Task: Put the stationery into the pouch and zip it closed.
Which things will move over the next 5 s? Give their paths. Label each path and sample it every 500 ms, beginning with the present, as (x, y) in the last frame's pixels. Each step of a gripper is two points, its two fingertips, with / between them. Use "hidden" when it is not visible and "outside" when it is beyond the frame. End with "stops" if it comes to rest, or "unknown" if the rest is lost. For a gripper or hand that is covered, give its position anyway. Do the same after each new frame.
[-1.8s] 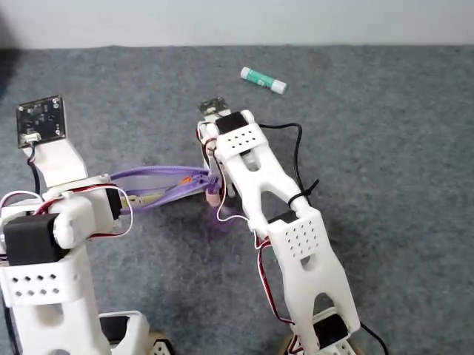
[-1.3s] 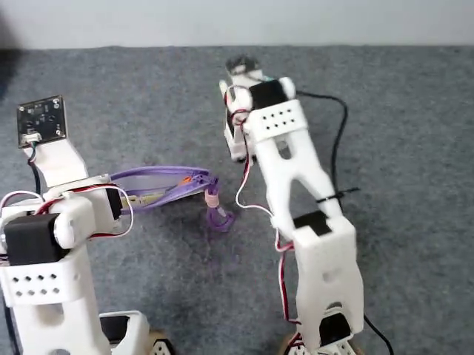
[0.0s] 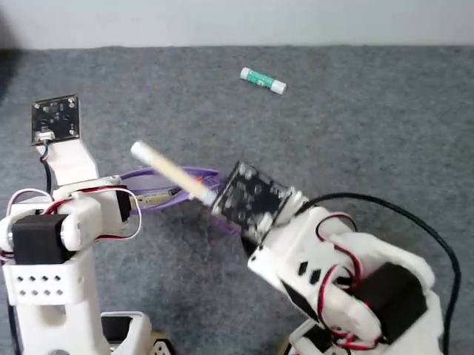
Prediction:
cream and pale blue pen: (204, 195) (200, 205) (264, 199) (278, 203) (276, 210) (274, 217) hidden hidden (269, 213) (237, 191) (183, 158)
purple mesh zipper pouch: (163, 189) (163, 189) (163, 189) (160, 189) (157, 189) (154, 189) (153, 189) (153, 189) (153, 187) stops
left gripper: (122, 201)/(119, 191) (122, 201)/(119, 191) (122, 201)/(119, 191) (119, 202)/(116, 191) (116, 202)/(113, 192) (113, 203)/(110, 192) (112, 203)/(109, 192) (112, 203)/(109, 192) (111, 201)/(108, 190) (112, 197)/(109, 187) (115, 197)/(112, 186)
right gripper: (243, 229)/(249, 221) (244, 240)/(250, 231) (289, 235)/(297, 228) (292, 226)/(303, 218) (280, 217)/(295, 206) (269, 207)/(287, 195) (259, 209)/(275, 198) (253, 206)/(264, 198) (252, 194)/(261, 189) (217, 158)/(230, 152) (160, 121)/(178, 111)

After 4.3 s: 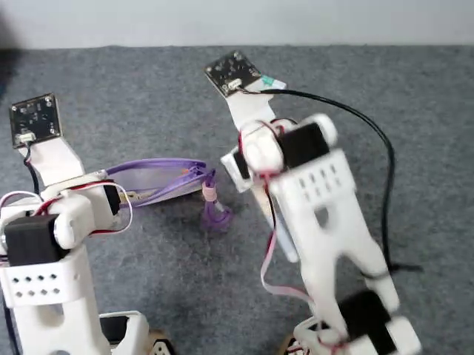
cream and pale blue pen: (270, 214) (188, 155) (175, 163) (161, 171) (153, 183) (153, 193) stops
right gripper: (252, 187)/(261, 183) (164, 115)/(182, 105) (153, 131)/(171, 120) (141, 146)/(161, 135) (137, 150)/(152, 141) (184, 109)/(191, 103) (254, 60)/(260, 54) (264, 55)/(271, 50) (266, 62)/(272, 58) (264, 92)/(270, 89) (269, 98)/(276, 95)

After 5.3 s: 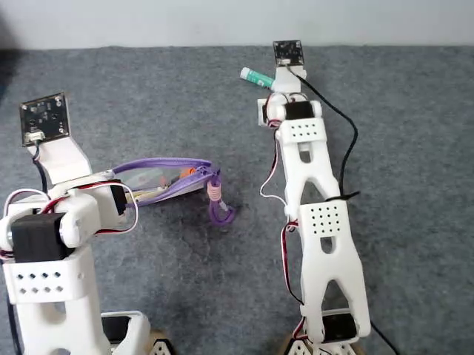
cream and pale blue pen: (154, 193) (167, 198) (180, 202) (193, 207) (194, 214) (188, 213) stops
purple mesh zipper pouch: (156, 183) (167, 188) (178, 193) (189, 198) (184, 215) (178, 212) stops
left gripper: (116, 196)/(113, 186) (125, 200)/(121, 190) (134, 204)/(130, 195) (142, 209)/(138, 200) (135, 226)/(130, 218) (129, 225)/(124, 217) stops
right gripper: (273, 101)/(280, 98) (274, 119)/(281, 117) (276, 138)/(283, 135) (277, 157)/(284, 154) (268, 163)/(274, 158) (279, 143)/(285, 138) (294, 113)/(301, 109) (291, 100)/(297, 96) (289, 102)/(296, 97) (286, 101)/(295, 97) (279, 100)/(292, 96)

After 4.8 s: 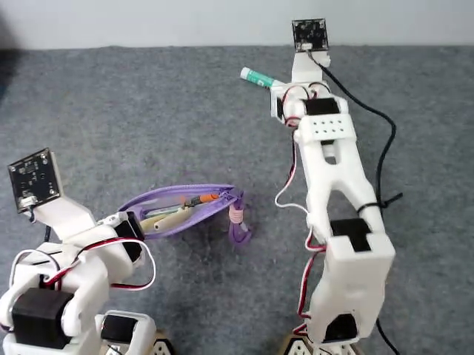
cream and pale blue pen: (188, 212) (188, 212) (188, 212) (188, 212) (188, 212) (188, 212) (187, 212) (181, 211) (174, 210) stops
green and white glue stick: (264, 81) (264, 81) (271, 104) (278, 129) (284, 163) (291, 196) (295, 223) hidden hidden hidden (270, 164)
purple mesh zipper pouch: (177, 211) (177, 211) (177, 211) (177, 211) (177, 211) (177, 211) (176, 210) (169, 208) (163, 205) stops
left gripper: (129, 225)/(124, 217) (129, 225)/(124, 217) (129, 225)/(124, 217) (129, 225)/(124, 217) (129, 225)/(124, 217) (129, 225)/(124, 217) (128, 225)/(123, 217) (123, 223)/(117, 216) (118, 222)/(112, 215) stops
right gripper: (281, 101)/(293, 98) (275, 98)/(292, 94) (283, 114)/(293, 105) (290, 134)/(294, 120) (297, 169)/(300, 152) (304, 205)/(305, 185) (308, 233)/(308, 212) (302, 232)/(303, 213) (297, 231)/(298, 215) (297, 211)/(304, 199) (273, 174)/(294, 165)

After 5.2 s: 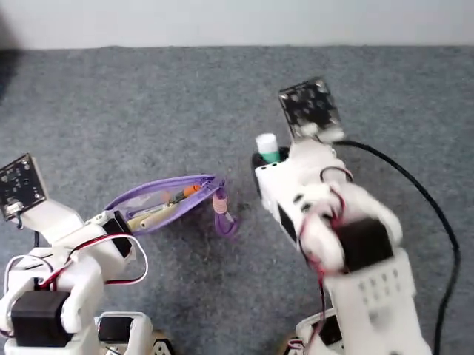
green and white glue stick: (270, 164) (205, 144) (155, 181) (167, 192) (159, 208) (156, 214) stops
right gripper: (255, 158)/(283, 150) (192, 127)/(224, 122) (139, 169)/(168, 158) (147, 181)/(176, 164) (159, 182)/(173, 174) (200, 203)/(218, 194) (222, 211)/(246, 200) (218, 202)/(241, 192) (212, 203)/(233, 192) (207, 204)/(226, 192) (207, 199)/(224, 188)

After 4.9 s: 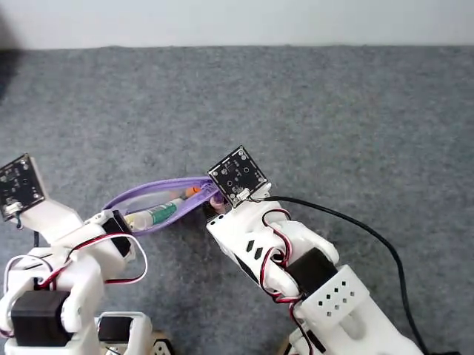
green and white glue stick: (155, 215) (163, 207) (170, 203) (178, 199) (188, 194) (208, 183) hidden hidden hidden hidden hidden
purple mesh zipper pouch: (159, 206) (165, 196) (173, 193) (180, 190) (190, 185) (208, 173) (213, 178) (212, 203) (212, 212) (210, 203) (208, 194)
left gripper: (116, 222)/(110, 215) (123, 220)/(117, 213) (105, 209)/(98, 205) (86, 199)/(79, 197) (87, 190)/(79, 190) (161, 193)/(155, 191) (209, 199)/(204, 195) (213, 228)/(190, 219) (216, 246)/(178, 233) (218, 238)/(177, 227) (220, 231)/(177, 222)
right gripper: (205, 205)/(221, 193) (216, 177)/(234, 166) (224, 167)/(241, 154) (231, 156)/(247, 143) (233, 144)/(248, 130) (212, 126)/(228, 108) (180, 135)/(194, 118) (181, 167)/(195, 151) (193, 179)/(207, 164) (200, 169)/(214, 156) (208, 159)/(221, 148)

